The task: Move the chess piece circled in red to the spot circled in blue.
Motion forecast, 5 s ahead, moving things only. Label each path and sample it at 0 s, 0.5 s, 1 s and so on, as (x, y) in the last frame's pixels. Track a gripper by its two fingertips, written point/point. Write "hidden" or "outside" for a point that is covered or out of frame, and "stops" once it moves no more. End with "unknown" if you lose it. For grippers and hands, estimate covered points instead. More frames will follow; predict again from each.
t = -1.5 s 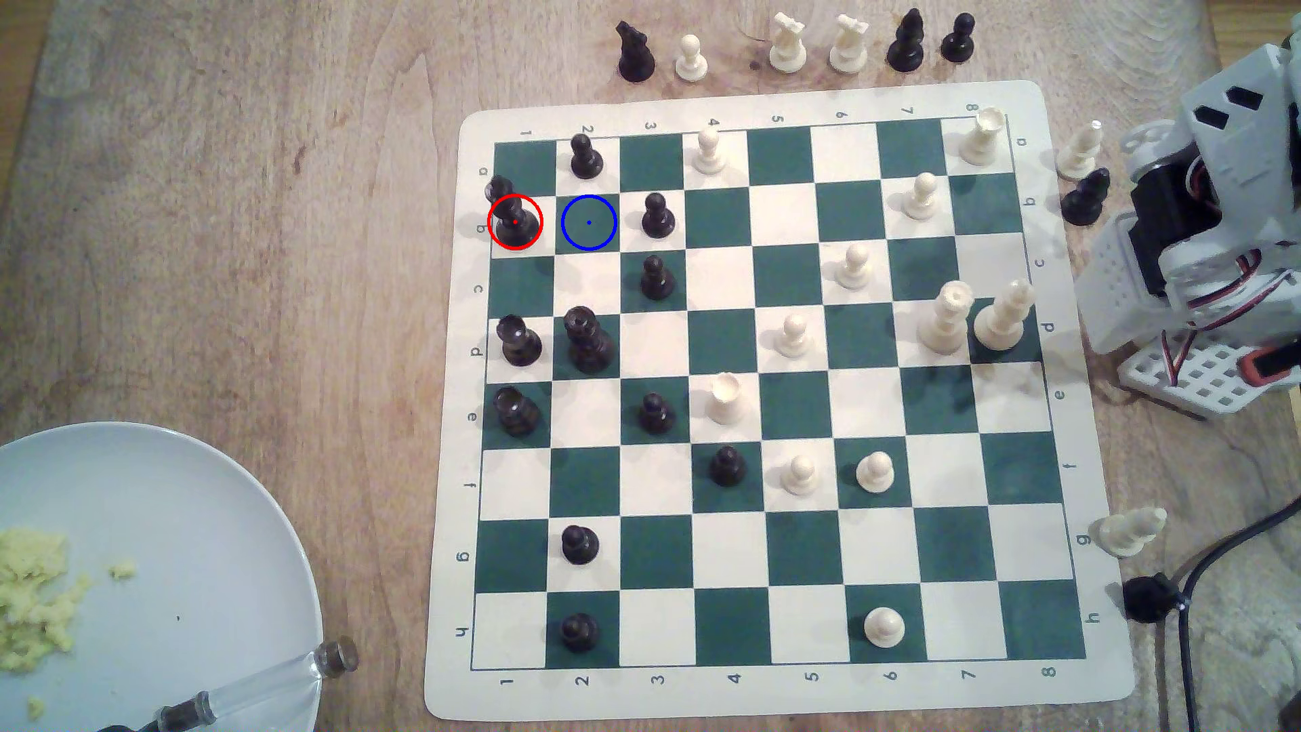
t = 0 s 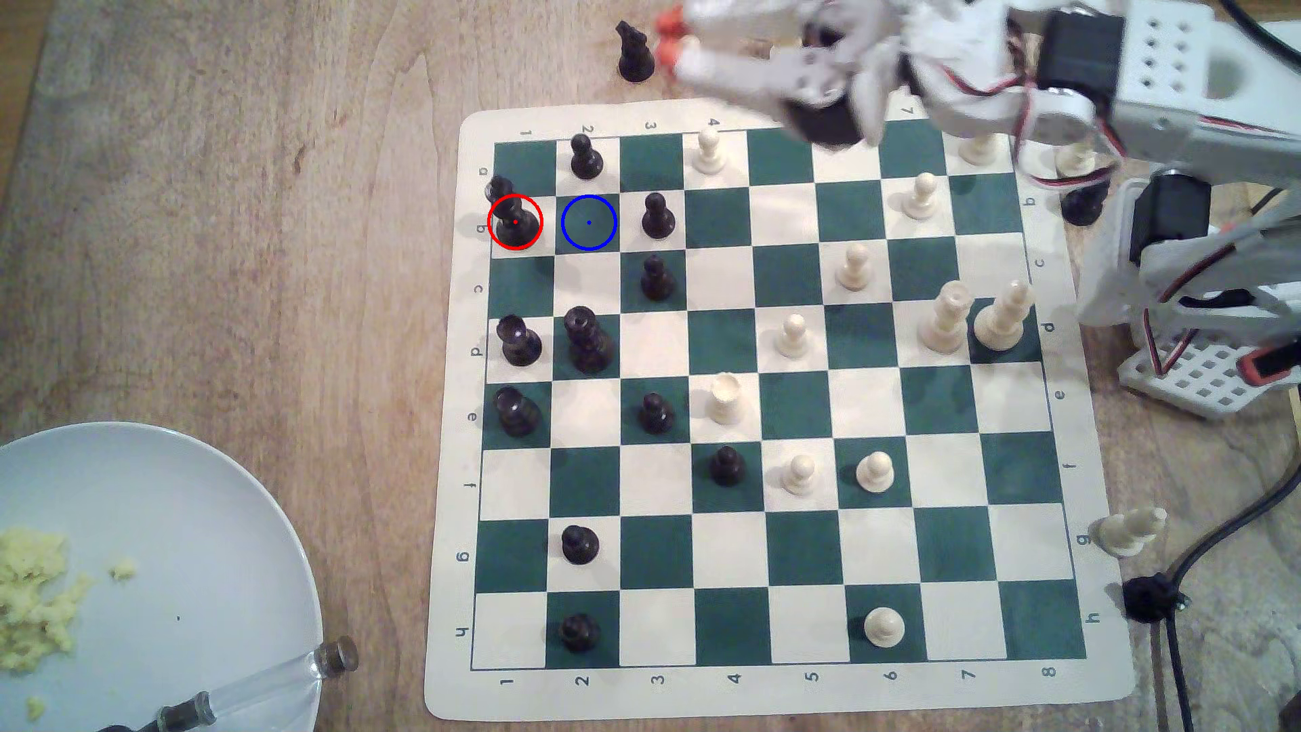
gripper: (643, 76)/(644, 69) (587, 160)/(588, 155) (524, 167)/(530, 149) (505, 187)/(515, 156) (497, 201)/(507, 170) (492, 207)/(501, 176) (488, 208)/(497, 180) (487, 207)/(491, 194) (491, 210)/(498, 189) (503, 222)/(507, 209) (500, 221)/(503, 211)

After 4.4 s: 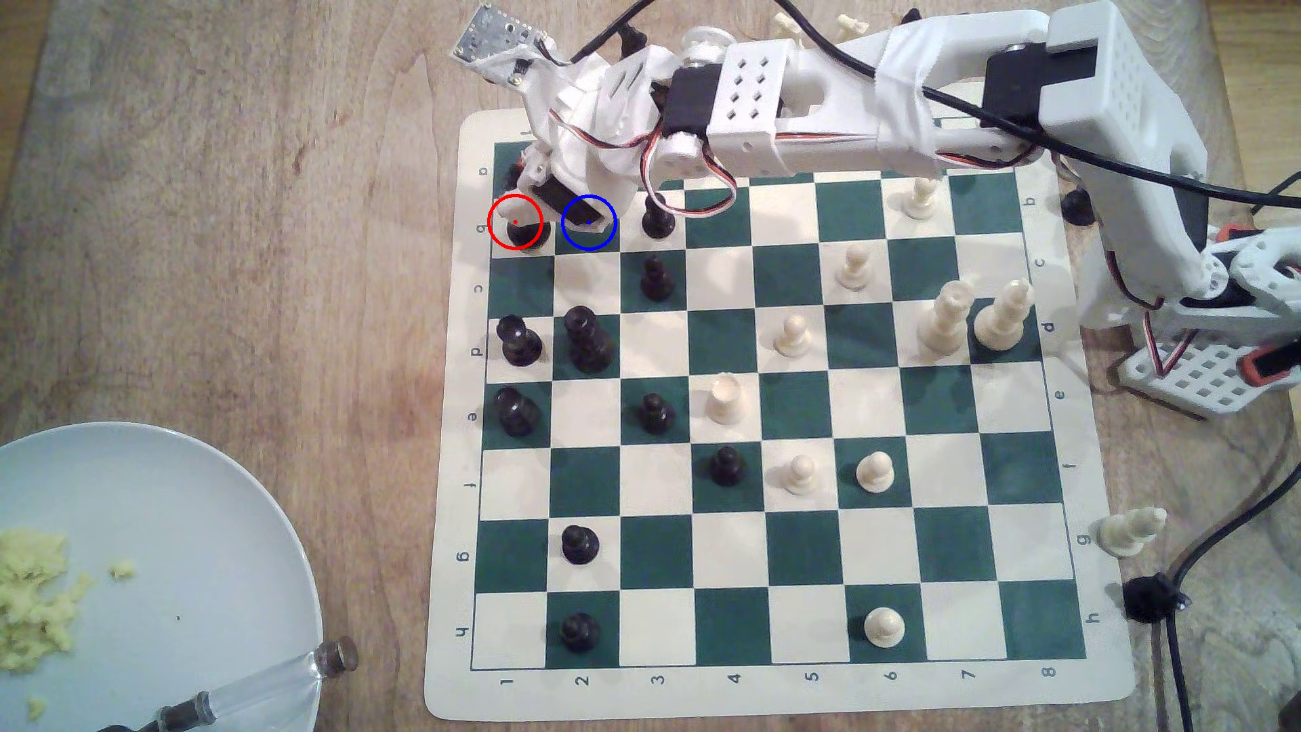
tall black chess piece: (522, 214) (528, 216) (550, 205) (574, 206) (583, 205) stops
gripper: (504, 216)/(509, 199) (502, 223)/(505, 213) (488, 190)/(491, 180) (555, 218)/(558, 207) (553, 201)/(557, 191) (551, 214)/(553, 203) (559, 219)/(561, 208) (558, 219)/(563, 199) (571, 204)/(582, 164) (661, 217)/(667, 186) (692, 179)/(692, 179)

